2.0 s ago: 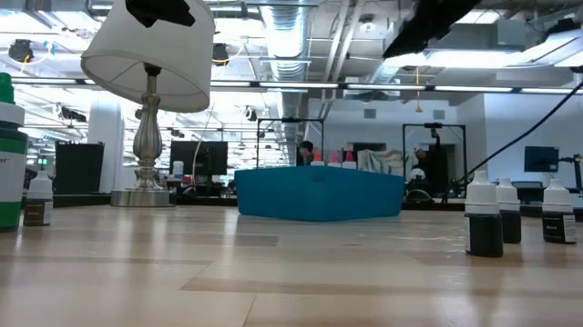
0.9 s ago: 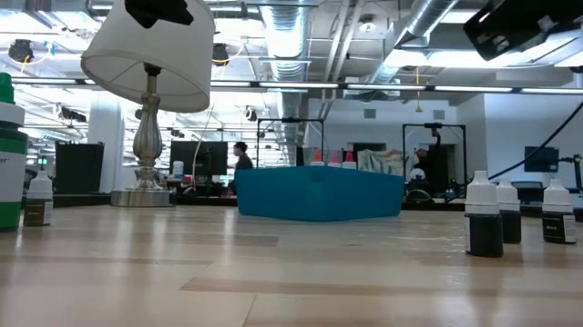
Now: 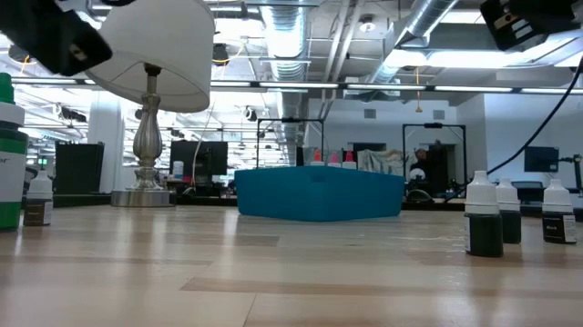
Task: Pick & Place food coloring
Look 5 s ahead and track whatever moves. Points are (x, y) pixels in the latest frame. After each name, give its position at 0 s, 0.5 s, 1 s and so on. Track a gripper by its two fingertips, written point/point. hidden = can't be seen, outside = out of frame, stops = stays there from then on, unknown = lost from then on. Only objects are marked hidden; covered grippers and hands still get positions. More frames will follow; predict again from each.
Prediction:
green food coloring bottle: (2, 154) (2, 154) (2, 154) (2, 154) (11, 153) (49, 145) (189, 109) (259, 73) (294, 106) (306, 148) (304, 168)
robot's left gripper: (57, 70)/(30, 48) (29, 78)/outside (31, 100)/(0, 82) (16, 100)/outside (8, 98)/outside (64, 88)/(55, 82) (181, 63)/(178, 59) (242, 38)/(242, 35) (290, 73)/(290, 72) (305, 112)/(306, 111) (300, 135)/(301, 135)
robot's right gripper: outside/(516, 9) outside/(511, 8) outside/(511, 8) outside/(502, 13) outside/(502, 13) outside/(502, 14) outside/(503, 14) (537, 4)/(505, 23) (514, 15)/(488, 29) outside/(499, 12) outside/(504, 11)

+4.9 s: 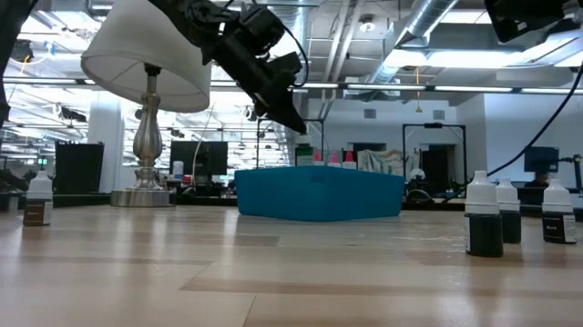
green food coloring bottle: (304, 166) (302, 177) (302, 182) (305, 184) stops
robot's left gripper: (303, 131)/(304, 131) (301, 145)/(301, 145) (301, 148)/(302, 148) (303, 157)/(303, 157) (299, 159)/(302, 159) (293, 123)/(295, 122) (276, 46)/(272, 37) outside stops
robot's right gripper: outside/(504, 10) outside/(505, 12) outside/(505, 12) outside/(507, 15) outside/(507, 15) (537, 1)/(507, 18) outside outside outside outside outside

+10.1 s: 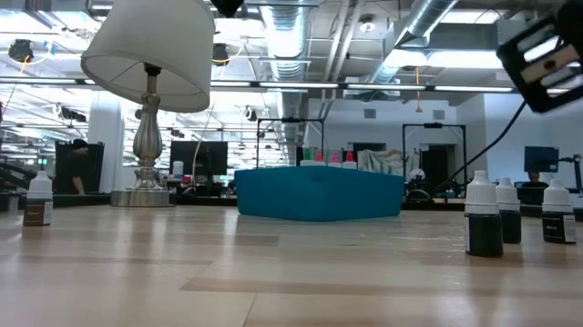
large black food coloring bottle: hidden hidden hidden hidden (561, 65) (376, 62) (366, 114) (363, 153) (363, 180) (365, 185) (365, 185)
robot's left gripper: outside outside outside outside (263, 10)/outside (252, 30)/(245, 24) (252, 34)/(245, 30) (253, 36)/(247, 33) stops
robot's right gripper: outside outside outside outside outside (381, 19)/(379, 22) (363, 83)/(364, 84) (357, 124)/(358, 124) (358, 153)/(360, 153) (360, 158)/(362, 158) (360, 154)/(365, 155)

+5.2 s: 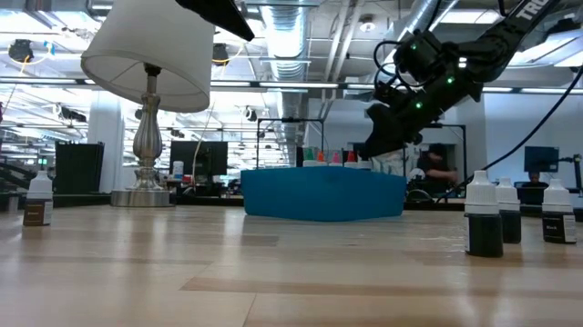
robot's left gripper: (252, 38)/(248, 35) (252, 38)/(248, 35) (252, 39)/(248, 35) (252, 39)/(248, 35) (231, 52)/(223, 48) (145, 82)/(130, 73) (79, 145)/(59, 140) (66, 163)/(46, 158) stops
robot's right gripper: (360, 155)/(366, 156) (362, 158)/(368, 159) (363, 159)/(370, 158) (361, 155)/(370, 155) (366, 100)/(373, 103) (413, 40)/(401, 50) outside/(435, 7) outside/(434, 2) stops

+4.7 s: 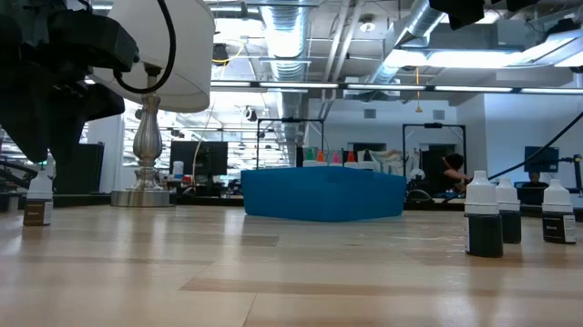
robot's left gripper: (64, 165)/(39, 161) (66, 168)/(42, 165) (56, 181)/(30, 179) (56, 181)/(35, 179) (55, 183)/(34, 181) (60, 182)/(40, 181) (55, 182)/(35, 180) (62, 182)/(43, 180) (55, 193)/(34, 192) (46, 200)/(24, 198) (45, 197)/(33, 196)

